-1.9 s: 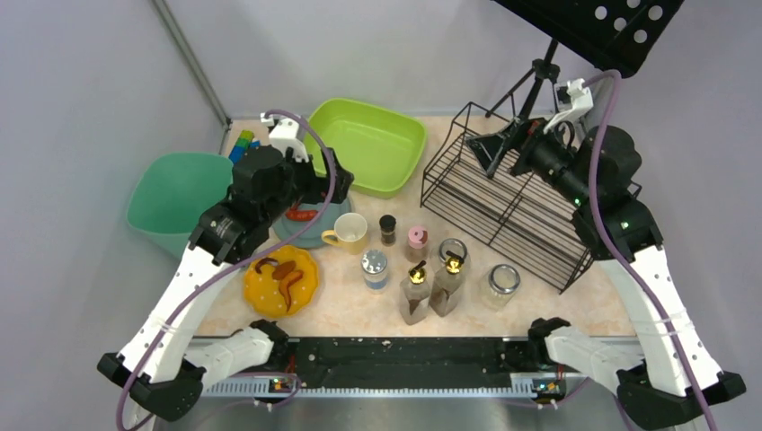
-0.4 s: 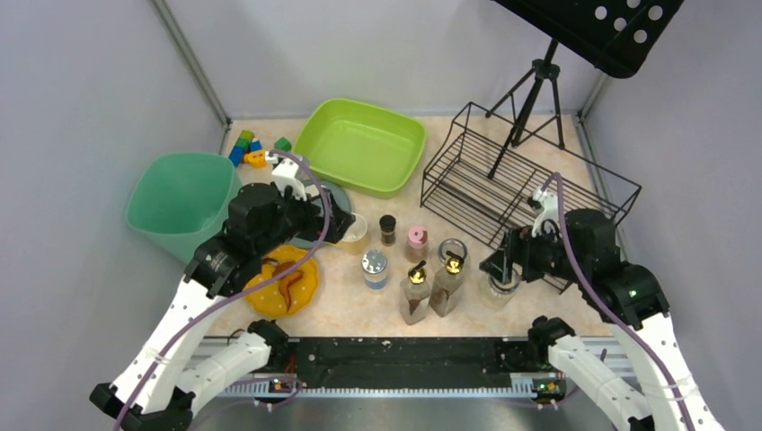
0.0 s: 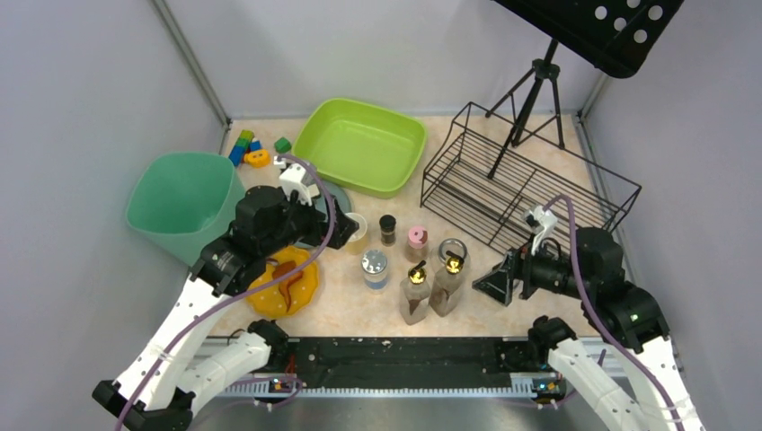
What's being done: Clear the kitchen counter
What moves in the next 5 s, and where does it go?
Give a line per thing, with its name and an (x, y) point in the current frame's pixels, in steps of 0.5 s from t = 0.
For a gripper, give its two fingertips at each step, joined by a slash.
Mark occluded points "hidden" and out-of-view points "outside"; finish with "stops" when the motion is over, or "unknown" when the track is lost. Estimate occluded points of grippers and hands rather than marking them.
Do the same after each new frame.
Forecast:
glass oil bottle with gold spout: (448, 286) (448, 286) (448, 286) (448, 286) (448, 286) (445, 286) (444, 287) (447, 287) (448, 290) (463, 281) (470, 218)
robot's left gripper: (325, 216)/(357, 224) (329, 215)/(360, 223) (332, 217)/(362, 225) (333, 219)/(364, 227) (335, 220)/(365, 228) stops
robot's right gripper: (474, 281)/(493, 267) (467, 273)/(482, 257) (457, 276)/(470, 254) (442, 285)/(454, 262) (442, 275)/(456, 254) (439, 270)/(452, 251) (431, 273)/(443, 256) (438, 264)/(446, 254) (442, 261)/(449, 254) (453, 253)/(461, 245) (474, 191)/(485, 186)

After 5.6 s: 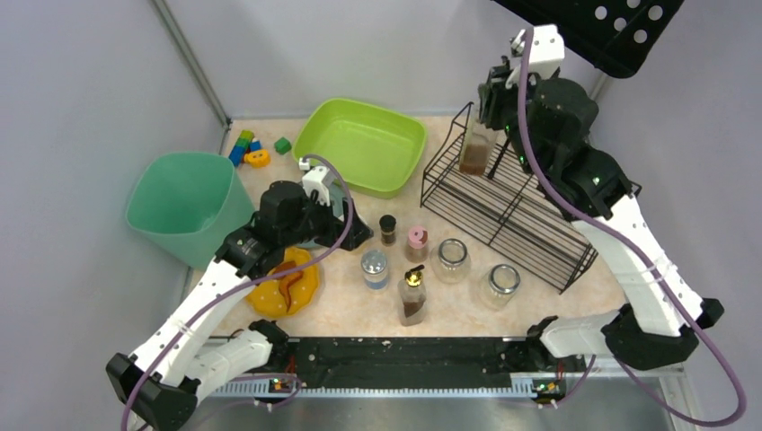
glass oil bottle with gold spout: (480, 137) (495, 98) (489, 102) (481, 120) (476, 116) stops
robot's right gripper: (483, 85)/(499, 83) (508, 43)/(523, 43) (499, 54)/(513, 54) (492, 77)/(505, 79) (488, 74)/(500, 76) (481, 75)/(493, 76) (477, 74)/(496, 76) (475, 74)/(509, 78) (492, 114)/(529, 113) (453, 216)/(473, 197) (427, 294)/(433, 265)

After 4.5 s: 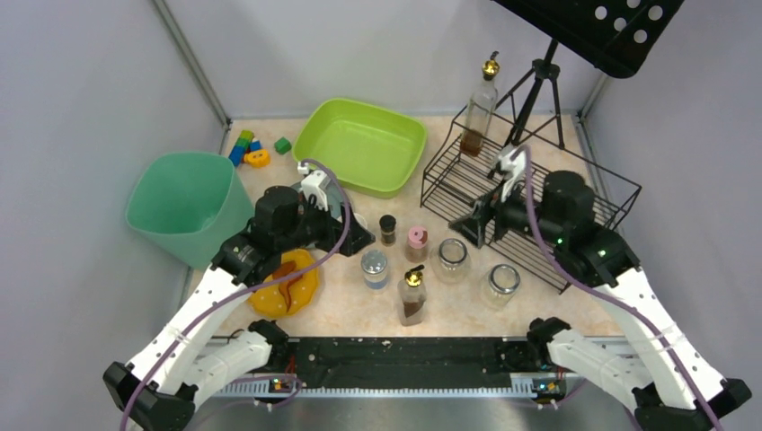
glass oil bottle with gold spout: (412, 296) (412, 296) (412, 296) (412, 296) (412, 296) (412, 296) (411, 296) (411, 296) (417, 284) (429, 227) (469, 159)
robot's right gripper: (450, 222)/(469, 203) (426, 296)/(432, 266) (418, 300)/(422, 270) (410, 293)/(417, 265) (408, 288)/(414, 263) (403, 289)/(408, 267) (400, 286)/(404, 269) (399, 285)/(402, 273) (402, 269)/(406, 257) (421, 194)/(430, 184) (467, 107)/(482, 101)

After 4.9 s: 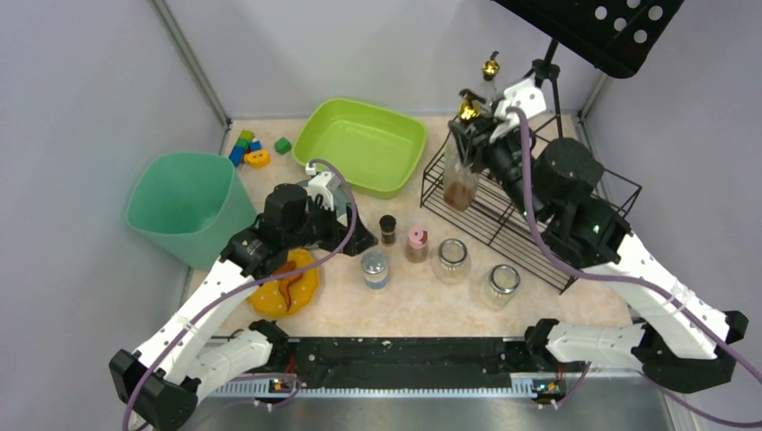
glass oil bottle with gold spout: (462, 166) (517, 118) (531, 99) (517, 107) (513, 123) (512, 127) stops
robot's left gripper: (350, 232)/(376, 239) (351, 233)/(377, 240) (352, 234)/(378, 242) (352, 235)/(378, 242) (352, 235)/(378, 242) (352, 235)/(378, 242) (352, 235)/(378, 242) (353, 235)/(378, 242) (351, 234)/(377, 241) (336, 230)/(366, 233) (303, 228)/(338, 228)
robot's right gripper: (454, 119)/(468, 112) (522, 66)/(537, 63) (540, 45)/(555, 44) (521, 63)/(534, 60) (519, 84)/(530, 82) (519, 89)/(531, 88) (512, 91)/(536, 87) (520, 90)/(554, 84) (500, 141)/(528, 128) (417, 216)/(431, 199) (379, 266)/(395, 246)

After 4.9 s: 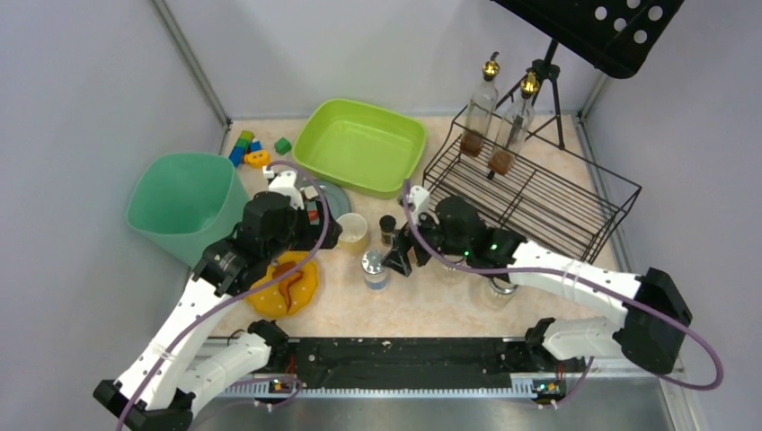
shaker jar with blue label: (375, 269) (375, 269) (374, 269) (373, 269) (378, 267) (406, 217) (485, 154) (541, 130) (548, 133) (544, 143) (543, 151)
robot's left gripper: (305, 228)/(340, 227) (299, 235)/(334, 236) (301, 236)/(336, 238) (303, 235)/(338, 237) (303, 237)/(338, 239) stops
robot's right gripper: (382, 261)/(398, 241) (367, 269)/(383, 245) (364, 279)/(380, 254) (363, 273)/(375, 255) (369, 271)/(382, 252) (394, 218)/(414, 201) (470, 147)/(500, 139) (541, 116)/(572, 118) (548, 112)/(576, 118) (541, 125)/(567, 131) (539, 134)/(563, 140)

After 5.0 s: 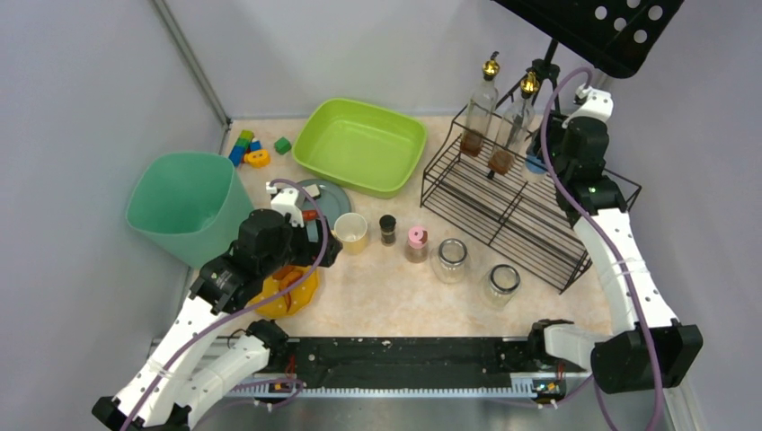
clear glass jar with metal lid: (451, 260) (451, 260) (451, 260) (451, 260) (451, 260) (451, 260) (451, 260) (451, 260) (451, 260) (451, 256) (446, 226)
robot's left gripper: (307, 240)/(340, 244) (307, 240)/(340, 244) (307, 240)/(340, 244) (307, 240)/(340, 244) (307, 241)/(341, 245) (318, 245)/(350, 250) stops
robot's right gripper: (539, 134)/(563, 141) (537, 138)/(560, 145) (533, 136)/(563, 146) (537, 134)/(572, 145) (521, 150)/(556, 153) (455, 205)/(483, 197) (446, 238)/(474, 231) (440, 253)/(468, 244) (437, 258)/(464, 248) (439, 257)/(463, 249) (436, 227)/(462, 219)

